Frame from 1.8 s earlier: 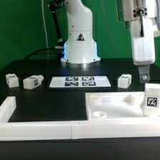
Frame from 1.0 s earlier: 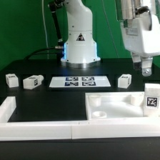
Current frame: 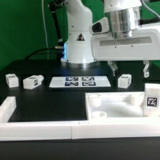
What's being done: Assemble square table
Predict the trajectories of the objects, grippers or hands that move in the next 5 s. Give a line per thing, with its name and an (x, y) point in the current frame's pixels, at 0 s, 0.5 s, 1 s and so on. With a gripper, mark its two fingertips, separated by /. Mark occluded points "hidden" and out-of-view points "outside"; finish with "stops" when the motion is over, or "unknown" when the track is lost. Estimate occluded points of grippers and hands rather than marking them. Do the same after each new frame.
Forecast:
white table leg with tags: (125, 81) (125, 81) (125, 81) (125, 81) (125, 81) (125, 81) (125, 81) (125, 81) (125, 81) (118, 79) (112, 73)
gripper: (120, 76)/(142, 77) (121, 74)/(142, 76) (114, 73)/(134, 76) (115, 75)/(135, 77) (116, 79)/(136, 80) (115, 78)/(134, 80) (115, 78)/(133, 79) (117, 79)/(134, 81) (121, 80)/(129, 80) (119, 79)/(127, 80) (109, 63)/(119, 62)

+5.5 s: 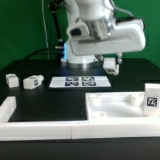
white table leg with tags: (111, 66) (102, 58) (97, 62) (88, 59) (91, 70) (96, 84) (99, 92) (100, 96) stops
gripper: (107, 64)/(117, 64) (98, 53)/(109, 52) (91, 58)/(103, 57) (80, 54)/(93, 53) (86, 62)/(100, 61) (90, 78)/(104, 77) (93, 85)/(106, 85) (94, 91)/(108, 91) (93, 91)/(109, 91) (86, 91)/(116, 91) (82, 87)/(112, 86)

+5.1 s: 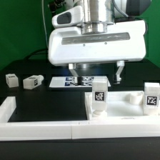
gripper: (82, 85)/(113, 83) (92, 88)/(123, 85) (90, 93)/(121, 91) (96, 93)/(110, 93) (99, 93)/(108, 95) (104, 94)/(107, 98) (95, 89)/(115, 92) (83, 93)/(111, 92) (91, 93)/(103, 93) (91, 94)/(98, 96) (96, 93)/(94, 98)

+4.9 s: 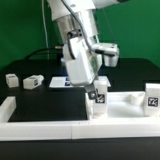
gripper: (96, 94)/(94, 98) (99, 89)/(107, 95) (91, 90)/(115, 93) (89, 91)/(113, 91) (94, 91)/(104, 93) (101, 91)/(101, 94) (94, 90)/(110, 94) (89, 92)/(118, 91) (92, 92)/(107, 93) (96, 92)/(104, 95) (101, 92)/(101, 96)

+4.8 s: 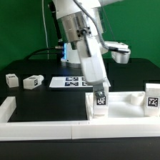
gripper: (100, 92)/(101, 96) (94, 92)/(107, 96) (87, 94)/(114, 95) (90, 94)/(113, 94) (95, 94)/(106, 96) (103, 94)/(102, 99) (96, 92)/(108, 99) (90, 94)/(113, 96) (89, 95)/(109, 96) (94, 94)/(104, 96) (100, 94)/(99, 98)

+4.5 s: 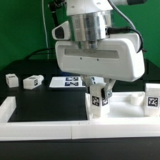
gripper: (94, 94)/(104, 96) (100, 94)/(99, 98) (96, 93)/(106, 98) (90, 94)/(115, 97) (92, 95)/(115, 96) (97, 95)/(107, 97) (103, 95)/(104, 99) (108, 95)/(103, 100) (103, 92)/(110, 100) (91, 94)/(111, 99) (87, 95)/(112, 98)

